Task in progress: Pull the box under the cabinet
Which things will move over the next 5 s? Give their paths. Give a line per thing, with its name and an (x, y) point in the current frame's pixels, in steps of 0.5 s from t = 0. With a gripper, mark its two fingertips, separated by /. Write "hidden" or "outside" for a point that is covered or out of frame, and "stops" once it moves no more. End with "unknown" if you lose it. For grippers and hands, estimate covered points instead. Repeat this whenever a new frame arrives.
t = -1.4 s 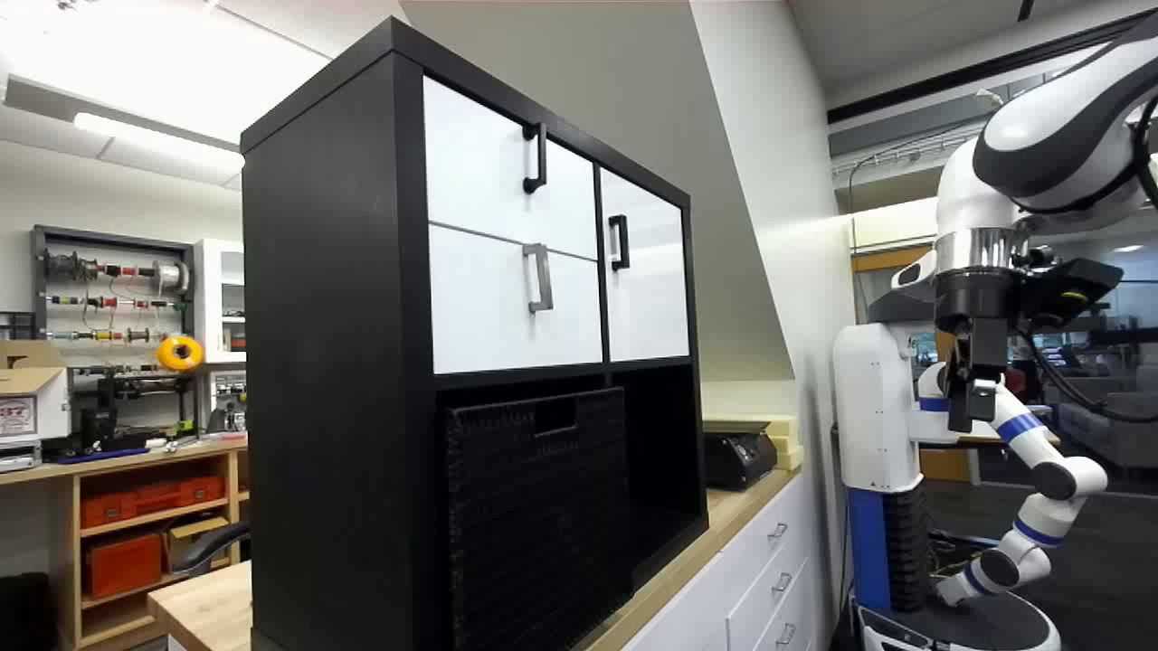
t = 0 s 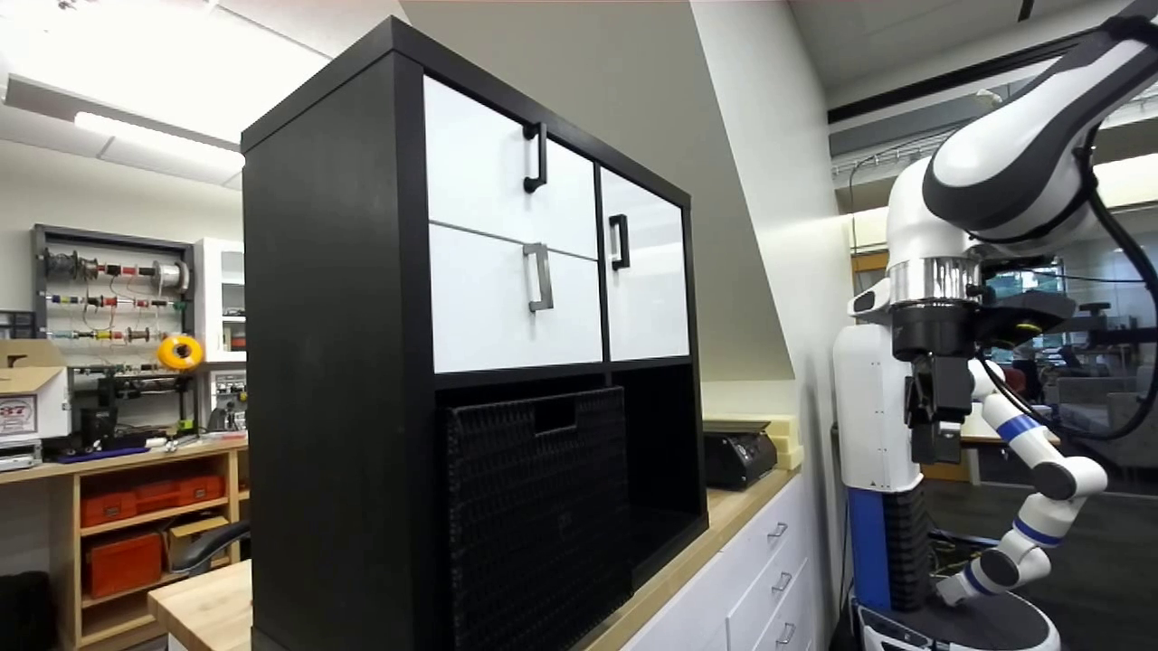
black woven basket: (510, 515) (510, 515) (510, 515) (510, 515) (510, 515) (510, 515) (510, 515) (510, 515) (510, 515) (528, 517) (548, 519)
gripper: (924, 463)/(947, 463) (855, 474)/(874, 481) (765, 467)/(784, 480) (693, 438)/(716, 458) (647, 402)/(674, 428) (620, 383)/(648, 414) (597, 387)/(623, 420) (576, 399)/(601, 434) (577, 413)/(591, 433) (594, 422)/(597, 425) (639, 427)/(641, 429)

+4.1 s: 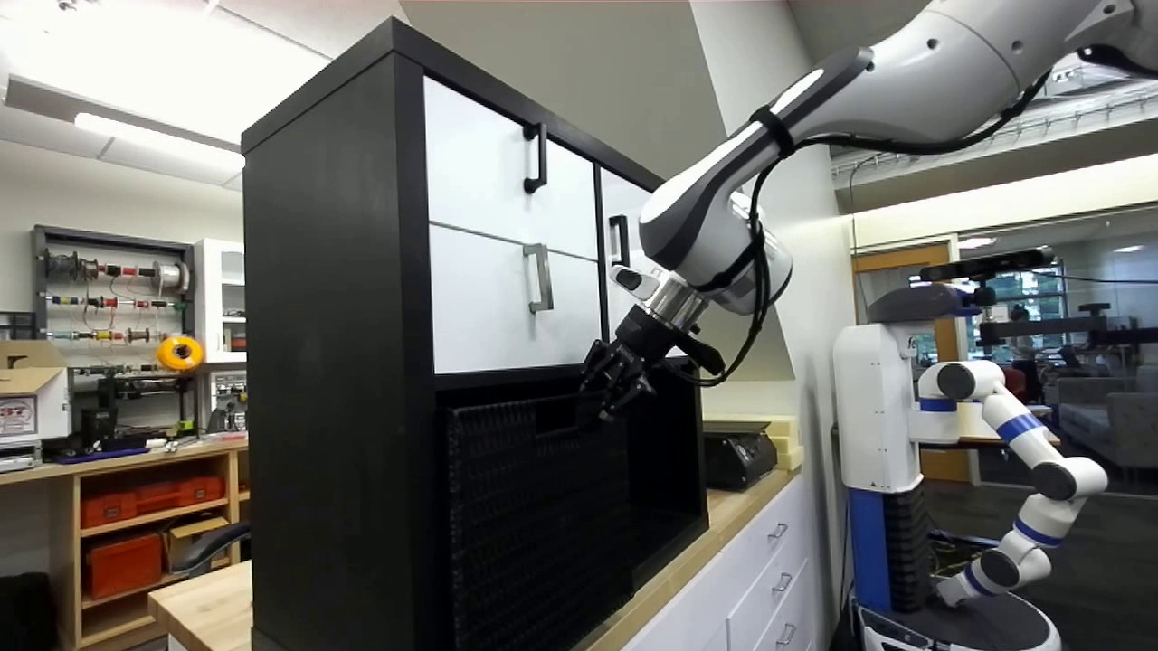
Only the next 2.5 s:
black woven basket: (510, 515) (531, 517) (551, 519) (568, 521) (580, 523) (591, 524)
gripper: (578, 413)/(591, 431) (599, 423)/(601, 426) (645, 427)/(648, 430) (682, 428)/(691, 436) (720, 418)/(758, 434) (774, 394)/(827, 389)

